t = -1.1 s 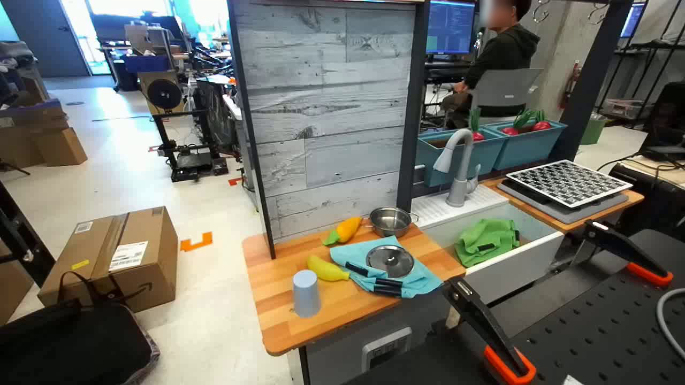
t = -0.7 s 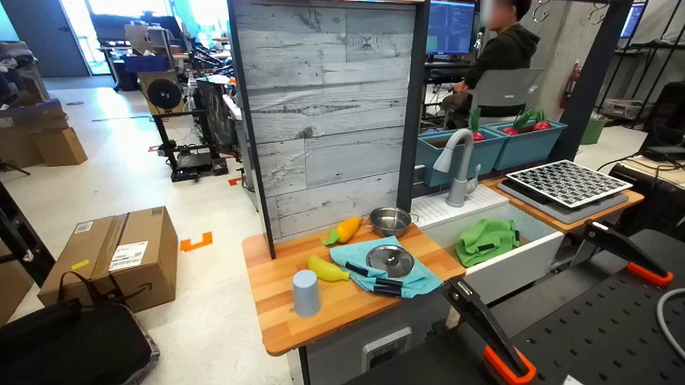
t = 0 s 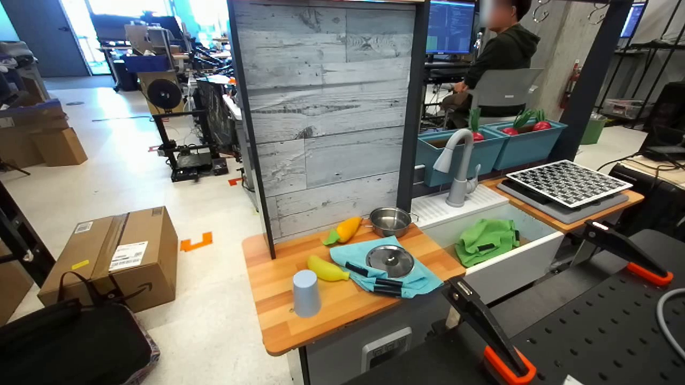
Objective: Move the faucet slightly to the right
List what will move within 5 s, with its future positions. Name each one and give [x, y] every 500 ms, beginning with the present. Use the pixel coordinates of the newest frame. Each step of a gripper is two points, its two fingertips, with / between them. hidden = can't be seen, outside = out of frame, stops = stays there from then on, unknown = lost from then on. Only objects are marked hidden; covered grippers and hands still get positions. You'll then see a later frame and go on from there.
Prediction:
gripper: outside outside outside [598, 34]/[543, 41] [533, 95]/[482, 89] [514, 111]/[469, 101] [500, 125]/[458, 114] [481, 139]/[442, 129] [472, 148]/[441, 139] [458, 150]/[447, 147] [459, 151]/[449, 149]

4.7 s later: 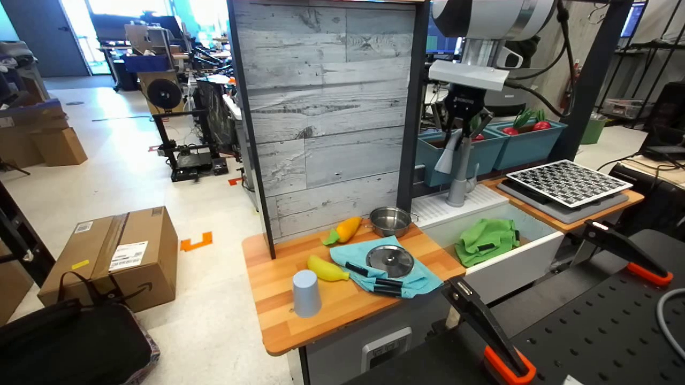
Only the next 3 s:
gripper: [457, 150]/[447, 148] [468, 153]/[458, 151] [481, 154]/[469, 153] [503, 154]/[470, 154] [510, 153]/[471, 154] [511, 151]/[473, 154] [522, 142]/[483, 147]

